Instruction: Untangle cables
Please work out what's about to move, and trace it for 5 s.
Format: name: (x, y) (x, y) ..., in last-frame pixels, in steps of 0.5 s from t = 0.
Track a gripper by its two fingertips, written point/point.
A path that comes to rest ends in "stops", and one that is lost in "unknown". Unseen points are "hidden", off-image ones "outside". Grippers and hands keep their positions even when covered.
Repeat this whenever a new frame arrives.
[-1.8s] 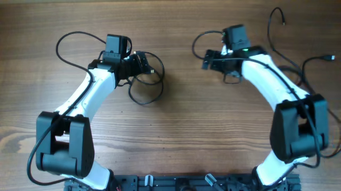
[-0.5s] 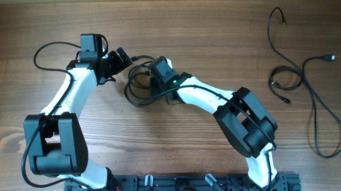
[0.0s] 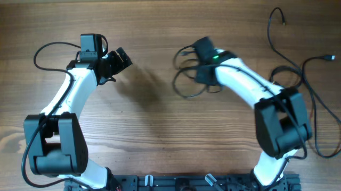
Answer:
short coiled black cable: (192, 74) (215, 68) (228, 64) stops
robot's right gripper: (213, 78)/(213, 78) (236, 63)/(255, 73) (233, 55)/(255, 66) (233, 52)/(254, 63) (233, 52)/(254, 63) (233, 52)/(254, 63) (233, 49)/(254, 60) (256, 15)/(281, 31) (311, 24)/(337, 43) (271, 80)/(300, 97) (264, 88)/(286, 101)

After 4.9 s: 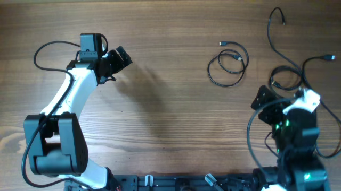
robot's left gripper: (111, 71)/(129, 58) (111, 71)/(129, 58) (111, 71)/(129, 58) (111, 71)/(129, 58) (111, 71)/(129, 58) (111, 71)/(129, 58) (111, 71)/(129, 58) (112, 71)/(131, 58) (108, 54)/(129, 41) (102, 48)/(124, 36) (98, 48)/(122, 37)
robot's right gripper: (262, 87)/(286, 102) (275, 90)/(294, 97) (262, 91)/(280, 98) (260, 92)/(278, 100) (253, 94)/(279, 99) (243, 99)/(274, 95) stops

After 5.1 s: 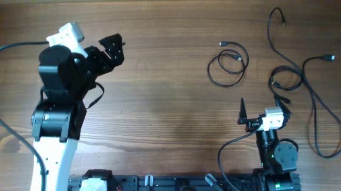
robot's left gripper: (95, 48)/(119, 37) (103, 82)/(125, 75) (102, 94)/(124, 94) (89, 96)/(111, 95) (92, 97)/(114, 96) (97, 103)/(117, 99) (97, 103)/(117, 99) (92, 104)/(114, 99) (91, 104)/(115, 100) stops

